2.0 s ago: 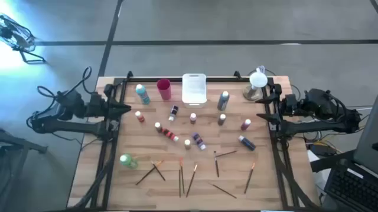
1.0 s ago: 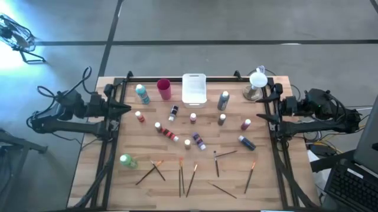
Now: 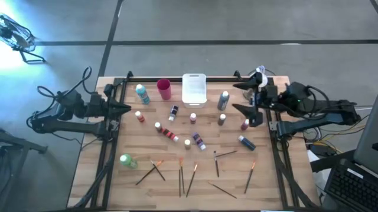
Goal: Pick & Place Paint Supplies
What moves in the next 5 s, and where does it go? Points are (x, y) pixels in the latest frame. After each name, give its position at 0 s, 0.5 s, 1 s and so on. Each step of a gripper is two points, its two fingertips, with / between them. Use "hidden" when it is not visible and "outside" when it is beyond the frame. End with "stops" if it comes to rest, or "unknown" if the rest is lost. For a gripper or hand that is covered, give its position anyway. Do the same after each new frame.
robot's right gripper: (232, 103)/(232, 85) (207, 122)/(207, 108) (214, 151)/(213, 141) (212, 157)/(212, 148) (211, 159)/(210, 151) (209, 160)/(209, 152) (210, 161)/(209, 153) (210, 160)/(210, 153) (210, 159)/(210, 155) (210, 159)/(210, 158) (205, 152)/(205, 152)

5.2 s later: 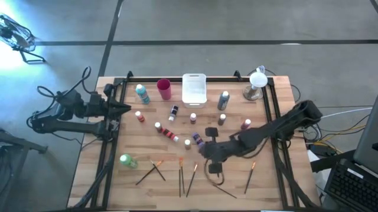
thin dark paintbrush: hidden (191, 148) (186, 145) (184, 140) (184, 134) (183, 127) (182, 117) stops
robot's left gripper: (140, 109)/(140, 111) (142, 107)/(142, 109) (147, 106)/(147, 107) (163, 114)/(163, 116) (182, 119)/(181, 127) (185, 116)/(184, 126) (185, 116)/(184, 126) (185, 113)/(184, 123) (187, 114)/(186, 122) (186, 113)/(186, 117) (184, 113)/(184, 114)
robot's right gripper: (199, 151)/(199, 151) (190, 146)/(190, 146) (185, 145)/(185, 144) (184, 144)/(184, 144) (184, 138)/(184, 138) (183, 125)/(183, 125) (182, 115)/(182, 115) stops

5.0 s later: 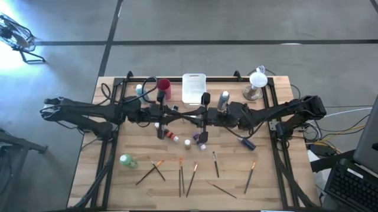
thin dark paintbrush: (182, 117) (174, 99) (165, 84) (162, 79) (163, 79) (164, 80) (164, 84) (164, 86) hidden hidden hidden
robot's left gripper: (184, 113)/(184, 114) (173, 95)/(173, 95) (166, 80)/(166, 80) (160, 76)/(161, 76) (163, 75)/(163, 75) (165, 77)/(165, 77) (166, 79)/(166, 80) (166, 81)/(166, 81) (166, 80)/(167, 81) (166, 81)/(167, 82) (161, 72)/(163, 74)
robot's right gripper: (183, 116)/(183, 115) (192, 121)/(193, 115) (209, 115)/(210, 111) (221, 111)/(222, 108) (219, 113)/(221, 107) (219, 112)/(221, 107) (219, 111)/(221, 107) (219, 110)/(221, 104) stops

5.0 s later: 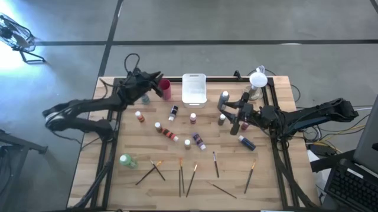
teal paint bottle: (142, 94) (142, 94) (142, 94) (142, 94) (142, 94) (143, 94) (143, 94) (144, 94) (145, 92) (145, 85) (152, 66)
robot's left gripper: (161, 72)/(163, 74) (143, 81)/(146, 84) (134, 91)/(139, 96) (133, 88)/(139, 92) (134, 89)/(140, 92) (138, 88)/(143, 91) (137, 86)/(143, 89) (139, 85)/(145, 88) (141, 84)/(145, 86) (140, 78)/(144, 80) (148, 57)/(151, 59)

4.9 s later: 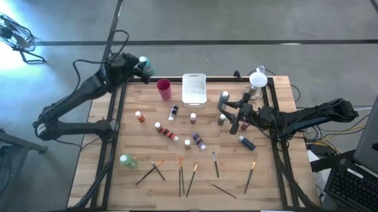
teal paint bottle: (146, 67) (176, 65) (187, 69) (188, 73) (187, 78) stops
robot's left gripper: (142, 59)/(146, 61) (171, 56)/(174, 59) (185, 60)/(187, 63) (187, 65)/(190, 68) (186, 70)/(189, 73) (186, 71)/(188, 74) (184, 69)/(187, 73) (183, 65)/(187, 70) (177, 50)/(182, 56) (169, 57)/(173, 65) (160, 85)/(164, 94)

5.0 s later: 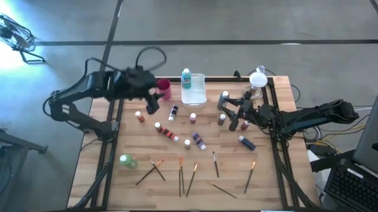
short black paintbrush: (158, 171) (158, 171) (158, 171) (158, 171) (158, 171) (158, 171) (158, 171) (159, 169) (161, 166) (162, 163) (164, 162)
robot's left gripper: (160, 85)/(164, 94) (156, 112)/(160, 120) (151, 137)/(152, 146) (149, 149)/(149, 157) (150, 151)/(150, 159) (150, 152)/(149, 160) (150, 154)/(148, 162) (151, 156)/(149, 164) (150, 158)/(149, 163) (149, 159)/(148, 160) (155, 148)/(155, 148)

